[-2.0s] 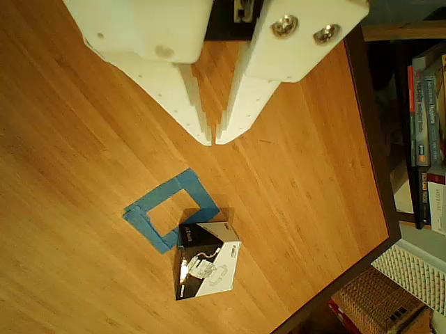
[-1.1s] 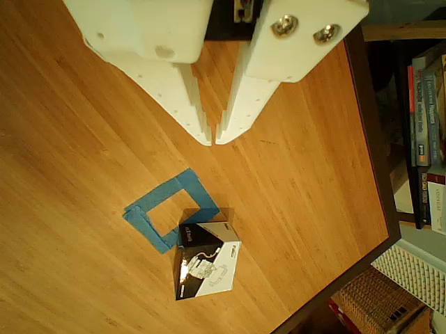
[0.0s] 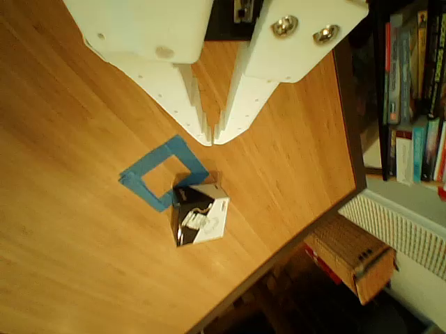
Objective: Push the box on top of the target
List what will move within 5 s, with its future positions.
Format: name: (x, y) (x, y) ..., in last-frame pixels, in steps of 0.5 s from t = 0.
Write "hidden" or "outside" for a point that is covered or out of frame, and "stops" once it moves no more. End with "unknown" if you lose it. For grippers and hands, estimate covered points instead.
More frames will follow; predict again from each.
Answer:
black and white cardboard box: (199, 213) (196, 188) (158, 140) (152, 84) (163, 41) (180, 34) (192, 45) (231, 65) (261, 75) (291, 86) (321, 98)

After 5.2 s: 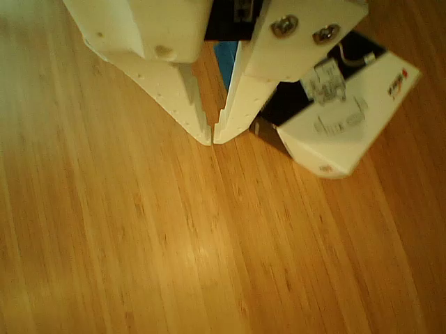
black and white cardboard box: (333, 102) (334, 127) (333, 88) (321, 112) (314, 146) (301, 143) (276, 95) (221, 87) (166, 80) (167, 79) (162, 80)

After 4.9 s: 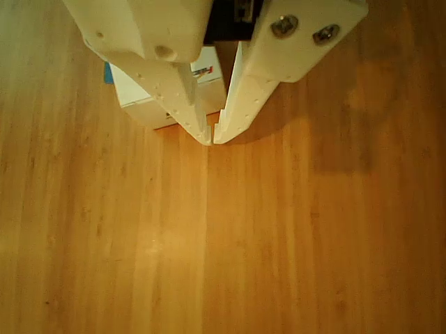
black and white cardboard box: (167, 78) (141, 88) (138, 92) (140, 95) (141, 99) (132, 111) (124, 122) (120, 131) (123, 136) (149, 95) (178, 75)

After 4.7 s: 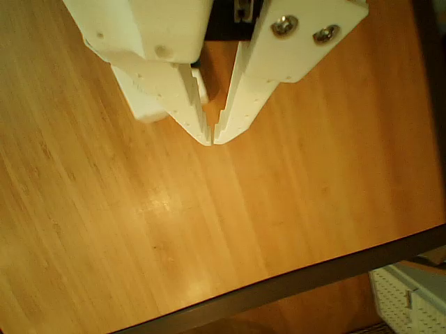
black and white cardboard box: (159, 79) (191, 72) (218, 69) (221, 77) (210, 82) (203, 84) (197, 85) (197, 86) (208, 88) (225, 91) (242, 93)

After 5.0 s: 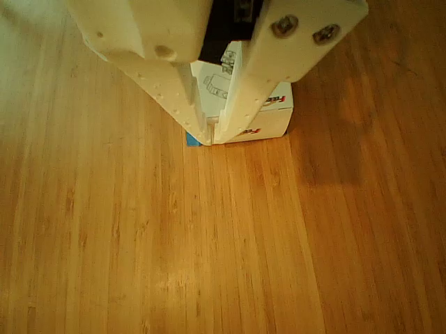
black and white cardboard box: (242, 93) (220, 90) (204, 87) (214, 83) (223, 68) (184, 78) (178, 109) (172, 139) (179, 152) (190, 168) (197, 180)

